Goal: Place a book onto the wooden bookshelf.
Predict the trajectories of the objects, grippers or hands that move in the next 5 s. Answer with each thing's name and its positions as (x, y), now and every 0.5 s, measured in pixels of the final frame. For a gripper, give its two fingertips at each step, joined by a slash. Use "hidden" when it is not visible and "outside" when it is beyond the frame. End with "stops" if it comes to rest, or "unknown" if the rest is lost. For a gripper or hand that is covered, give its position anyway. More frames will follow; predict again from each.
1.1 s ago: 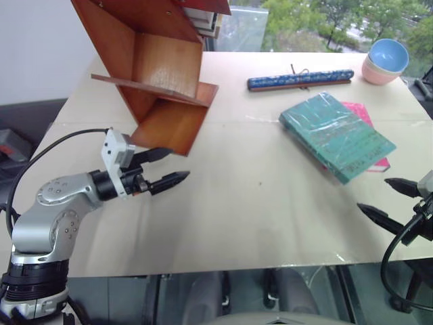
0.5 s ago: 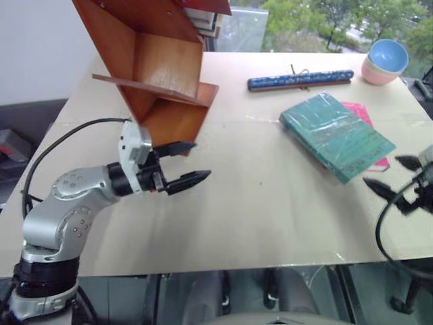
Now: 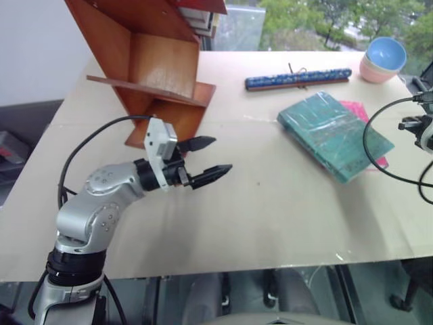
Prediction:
green plastic-wrapped book: (334, 135) (330, 133) (320, 130) (312, 128) (308, 129) (296, 125) (284, 123) (268, 120) (274, 120) (279, 121) (282, 122)
pink book: (345, 133) (342, 131) (337, 129) (334, 129) (334, 129) (327, 130) (315, 127) (304, 126) (310, 128) (314, 130) (316, 131)
left gripper: (216, 139)/(233, 165) (219, 138)/(237, 165) (214, 141)/(233, 166) (211, 140)/(231, 165) (213, 139)/(233, 165) (207, 143)/(227, 169) (207, 145)/(226, 172) (202, 146)/(222, 170) (202, 139)/(220, 157) (221, 135)/(235, 148) (252, 125)/(257, 138)
right gripper: (388, 133)/(382, 150) (374, 131)/(373, 145) (361, 128)/(362, 142) (355, 127)/(356, 139) (369, 132)/(364, 140) (355, 138)/(354, 143) (343, 135)/(342, 139) (336, 133)/(331, 141) (361, 137)/(333, 159) (349, 148)/(319, 180) (340, 140)/(309, 175)

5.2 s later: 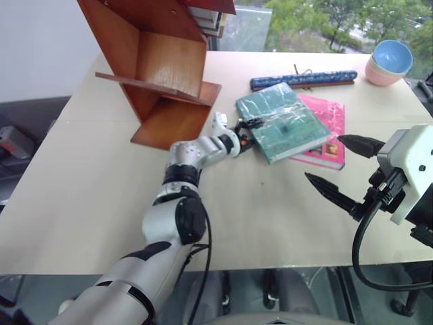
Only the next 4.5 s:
green plastic-wrapped book: (283, 123) (287, 121) (290, 130) (259, 103) (220, 66) (150, 76) (136, 78) (137, 78) (141, 77) (144, 77)
left gripper: (264, 121)/(266, 134) (275, 131)/(274, 137) (274, 145)/(273, 150) (231, 108)/(230, 114) (180, 57)/(179, 66) (134, 63)/(133, 72) (96, 53)/(107, 83) (132, 83)/(146, 110) (188, 125)/(202, 141) (209, 141)/(223, 152)
right gripper: (337, 137)/(304, 173) (336, 138)/(303, 173) (335, 136)/(301, 171) (350, 127)/(315, 161) (369, 116)/(334, 150) (346, 110)/(315, 148) (333, 103)/(307, 147) (326, 94)/(300, 140) (320, 83)/(293, 131) (317, 89)/(290, 137)

